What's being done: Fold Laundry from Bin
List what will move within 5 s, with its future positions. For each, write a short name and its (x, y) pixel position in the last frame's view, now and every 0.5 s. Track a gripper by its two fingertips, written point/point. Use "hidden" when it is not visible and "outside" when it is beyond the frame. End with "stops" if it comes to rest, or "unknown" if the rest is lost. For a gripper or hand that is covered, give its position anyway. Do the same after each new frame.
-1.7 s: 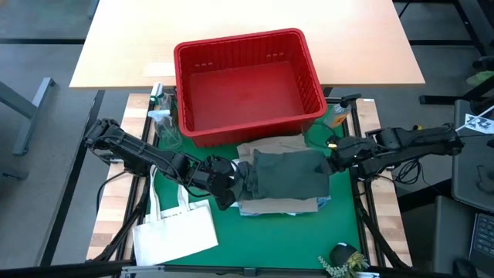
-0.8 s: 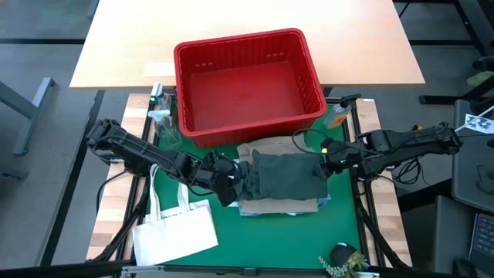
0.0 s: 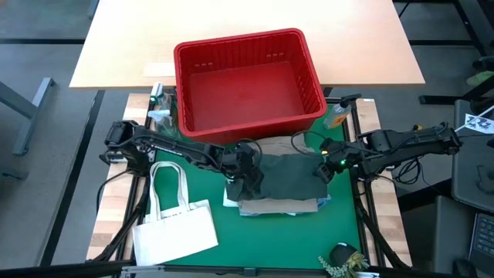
robot's left gripper: (254, 168)/(260, 173) (263, 171)/(266, 174) (262, 169)/(262, 170) (256, 172)/(256, 172) (239, 174)/(240, 174) (230, 177)/(231, 178) (223, 176)/(226, 179) (218, 175)/(222, 179) (238, 164)/(242, 169) stops
robot's right gripper: (313, 174)/(319, 169) (313, 174)/(318, 169) (313, 174)/(318, 169) (313, 174)/(319, 169) (307, 171)/(312, 166) (301, 165)/(307, 159) stops

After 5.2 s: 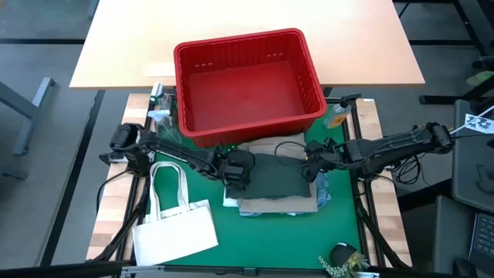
robot's left gripper: (237, 162)/(240, 166) (236, 169)/(239, 173) (240, 185)/(243, 190) (239, 194)/(241, 199) (238, 196)/(240, 201) (249, 207)/(250, 213) (270, 195)/(271, 201) (277, 186)/(278, 192) (278, 180)/(280, 186) (278, 179)/(280, 185) (277, 189)/(279, 196)
robot's right gripper: (303, 163)/(309, 155) (302, 161)/(307, 153) (295, 187)/(298, 177) (294, 198)/(297, 187) (295, 199)/(298, 189) (300, 197)/(302, 186) (309, 185)/(310, 173) (326, 171)/(331, 160) (339, 172)/(347, 165) (337, 183)/(345, 177) (321, 193)/(329, 187)

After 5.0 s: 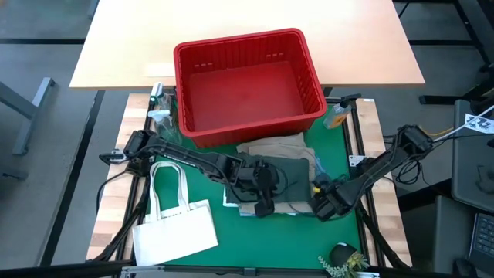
dark green garment: (267, 180) (263, 178) (258, 176) (255, 175) (255, 174) (255, 172) (255, 170) stops
folded beige garment: (276, 175) (273, 176) (269, 176) (267, 177) (267, 176) (267, 173) (268, 171) stops
folded blue denim garment: (283, 183) (279, 184) (275, 184) (272, 185) (272, 184) (273, 181) (274, 179) stops
folded white garment: (267, 184) (263, 183) (259, 183) (257, 183) (257, 182) (257, 181) stops
robot's left gripper: (277, 189)/(279, 196) (273, 208)/(273, 215) (284, 228)/(284, 237) (296, 224)/(294, 238) (295, 217)/(293, 229) (291, 211)/(289, 221) (290, 211)/(290, 212) (303, 197)/(303, 199) (304, 193)/(304, 194) stops
robot's right gripper: (321, 193)/(329, 187) (298, 213)/(303, 206) (303, 220)/(308, 212) (306, 219)/(309, 211) (306, 219)/(309, 211) (306, 219)/(309, 211) (309, 223)/(312, 215) (316, 227)/(320, 222) (313, 213)/(320, 209) (303, 202)/(310, 200) (297, 192)/(303, 191)

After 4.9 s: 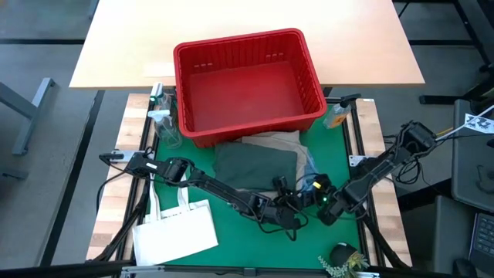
robot's left gripper: (304, 192)/(305, 194) (303, 192)/(304, 196) (298, 198)/(301, 205) (282, 203)/(284, 211) (228, 176)/(232, 182) (193, 172)/(198, 177) (203, 176)/(208, 178) (207, 178)/(212, 180) (216, 177)/(222, 180) (227, 180)/(230, 182) (230, 184)/(231, 185)
robot's right gripper: (297, 193)/(304, 192) (297, 193)/(304, 192) (297, 196)/(304, 194) (297, 197)/(304, 195) (297, 197)/(303, 195) (296, 197)/(303, 196) (296, 197)/(303, 196) (296, 197)/(303, 196) (296, 197)/(302, 195) (293, 193)/(300, 192) (287, 191)/(293, 190)

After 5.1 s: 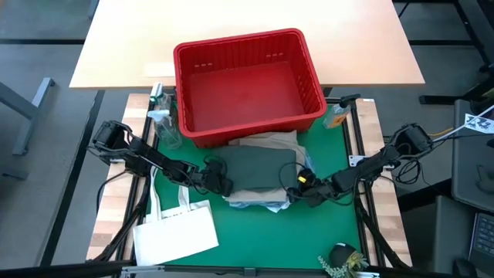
folded beige garment: (264, 168) (264, 167) (266, 164) (265, 165) (264, 167) (264, 167) (264, 167) (263, 165) (262, 164) (262, 163) (255, 163)
folded blue denim garment: (271, 175) (271, 174) (272, 170) (272, 172) (272, 174) (272, 175) (272, 175) (272, 171) (271, 169) (269, 168) (263, 168)
robot's left gripper: (231, 184)/(232, 184) (234, 182)/(234, 182) (237, 176)/(237, 176) (243, 181)/(243, 181) (230, 186)/(230, 186) stops
robot's right gripper: (284, 193)/(291, 191) (283, 192)/(285, 191) (283, 184)/(283, 184) (276, 187)/(277, 186) (289, 192)/(290, 192) (289, 195)/(292, 193) (296, 190)/(302, 187) (294, 175)/(300, 174) (295, 163)/(301, 162) (292, 159)/(298, 159) (280, 167)/(283, 167)

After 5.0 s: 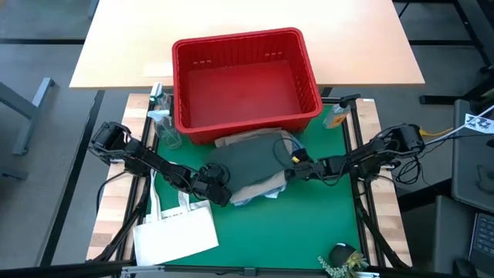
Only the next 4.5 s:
dark green garment: (251, 163) (248, 163) (247, 166) (245, 170) (245, 171) (244, 171) stops
folded white garment: (253, 173) (250, 174) (250, 176) (249, 179) stops
robot's left gripper: (228, 185)/(228, 185) (232, 183)/(232, 183) (229, 190)/(230, 191) (219, 201)/(221, 204) (209, 220)/(210, 222) (226, 229)/(226, 232) (236, 213)/(236, 216) (239, 175)/(240, 178) (231, 161)/(233, 164) (231, 175)/(232, 178)
robot's right gripper: (280, 167)/(283, 167) (275, 170)/(275, 170) (279, 175)/(279, 175) (281, 177)/(281, 177) (283, 179)/(284, 178) (283, 185)/(286, 182) (301, 184)/(304, 181) (296, 191)/(299, 188) (289, 198)/(291, 194) (284, 192)/(287, 188)

